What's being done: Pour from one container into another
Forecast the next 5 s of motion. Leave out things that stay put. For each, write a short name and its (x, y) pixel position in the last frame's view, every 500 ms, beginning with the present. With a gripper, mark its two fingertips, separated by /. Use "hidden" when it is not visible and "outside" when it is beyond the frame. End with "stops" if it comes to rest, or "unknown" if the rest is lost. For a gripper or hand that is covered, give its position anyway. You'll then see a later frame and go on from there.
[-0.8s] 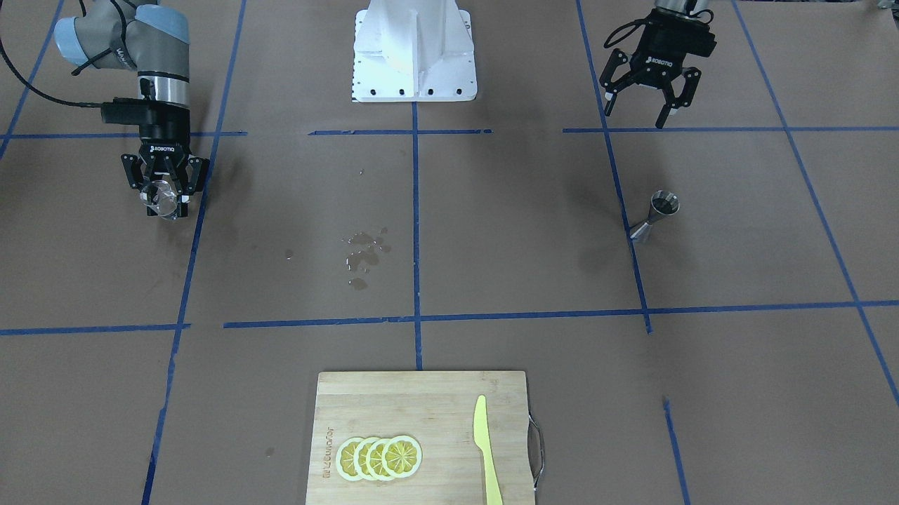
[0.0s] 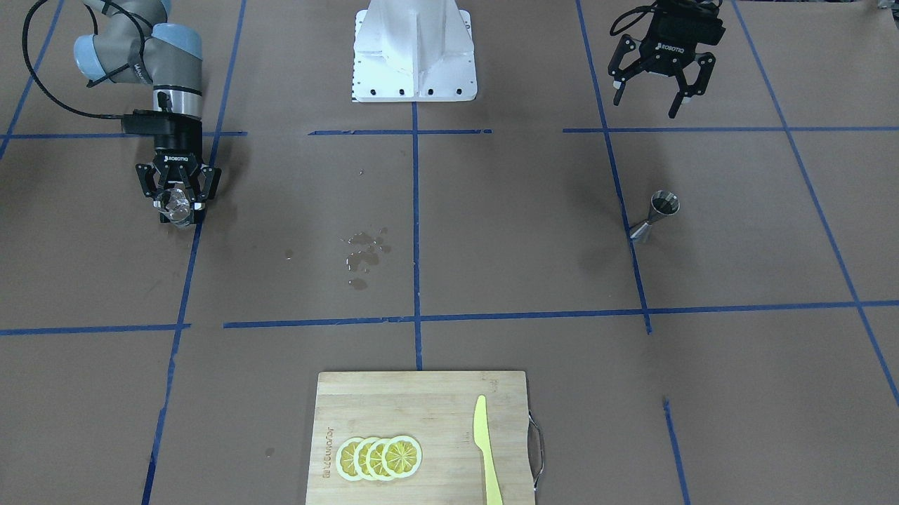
robot's left gripper: (670, 117)/(619, 106) (672, 118)/(621, 106) (673, 116)/(622, 103) (677, 116)/(625, 101) (707, 129)/(651, 113) (750, 168)/(686, 152) (825, 215)/(756, 193) outside/(829, 210) outside outside outside
robot's right gripper: (194, 224)/(167, 223) (204, 219)/(156, 217) (211, 203)/(164, 203) (205, 162)/(157, 165) (219, 131)/(172, 137) (216, 110)/(165, 112) (168, 95)/(109, 98) (73, 101)/(9, 115) outside outside outside

